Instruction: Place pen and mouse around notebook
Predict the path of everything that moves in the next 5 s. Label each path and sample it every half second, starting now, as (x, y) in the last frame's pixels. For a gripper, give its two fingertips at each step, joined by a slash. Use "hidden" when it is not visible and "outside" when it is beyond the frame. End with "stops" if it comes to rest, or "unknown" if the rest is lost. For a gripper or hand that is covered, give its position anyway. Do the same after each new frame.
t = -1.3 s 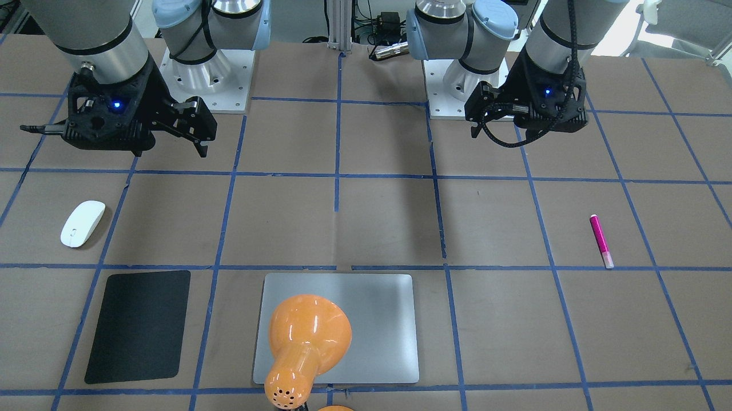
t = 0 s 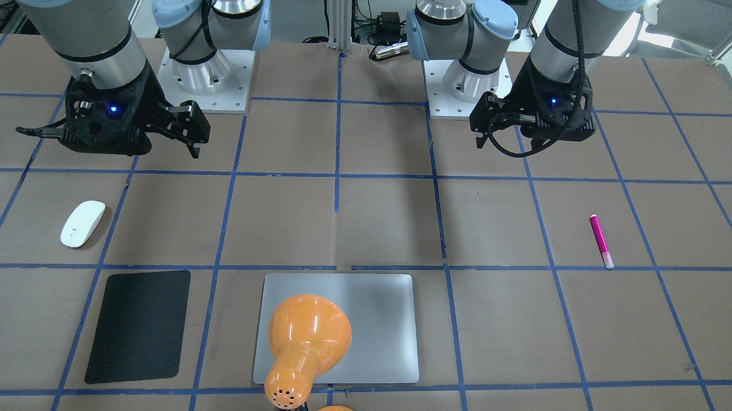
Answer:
white computer mouse: (82, 224) (82, 224) (82, 224) (82, 224) (82, 224) (82, 224) (82, 224) (82, 224) (79, 236) (73, 261) (66, 286)
robot's left gripper: (530, 149)/(480, 146) (555, 152)/(507, 153) (573, 161)/(528, 165) (621, 186)/(578, 188) (651, 210)/(613, 211) (640, 224)/(605, 227) (620, 242)/(585, 243) (624, 247)/(590, 245) (621, 248)/(593, 247) (613, 249)/(598, 248) (607, 248)/(599, 247)
robot's right gripper: (196, 153)/(136, 151) (192, 156)/(134, 155) (131, 180)/(72, 179) (84, 211)/(35, 208) (93, 221)/(51, 219) (97, 221)/(56, 219) (98, 222)/(58, 219) (104, 225)/(64, 222) (103, 225)/(73, 223) (86, 227)/(59, 225) (79, 270)/(48, 271)

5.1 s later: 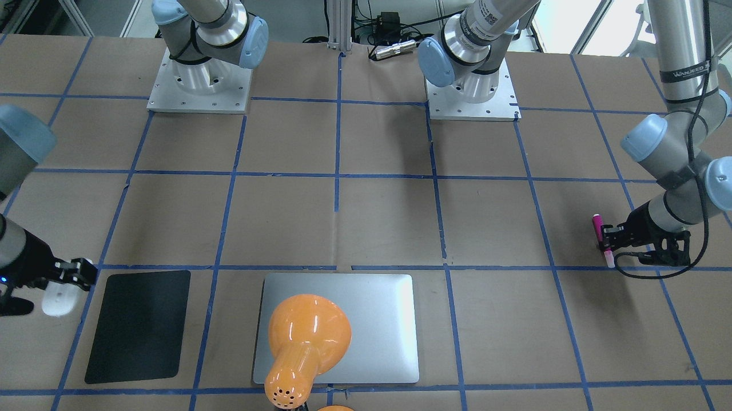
white computer mouse: (65, 290) (93, 304) (121, 317) (130, 324) stops
pink pen: (603, 241) (596, 241) (589, 242) (541, 244) (465, 242) (396, 235) (356, 231) (347, 232) (339, 233) (338, 236) (337, 239)
robot's left gripper: (607, 247)/(600, 247) (614, 246)/(608, 246) (617, 245)/(611, 247) (551, 251)/(546, 255) (471, 247)/(467, 253) (405, 235)/(401, 242) (365, 231)/(362, 237) (351, 233)/(349, 239) (348, 232)/(347, 239) (348, 233)/(347, 239) (353, 225)/(346, 249)
robot's right gripper: (91, 286)/(59, 287) (144, 317)/(114, 320) (152, 320)/(123, 323) (156, 322)/(113, 327) (139, 314)/(88, 319) (160, 229)/(100, 234) (201, 148)/(143, 156) (191, 156)/(130, 160) (192, 166)/(131, 169) stops

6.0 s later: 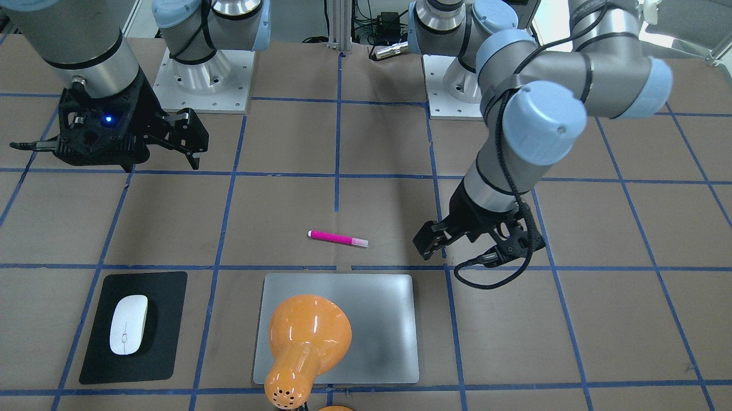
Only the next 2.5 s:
robot's left gripper: (466, 238)/(425, 254) (515, 202)/(462, 203) (529, 168)/(476, 165) (538, 155)/(488, 152) (544, 149)/(493, 148) (541, 145)/(491, 145)

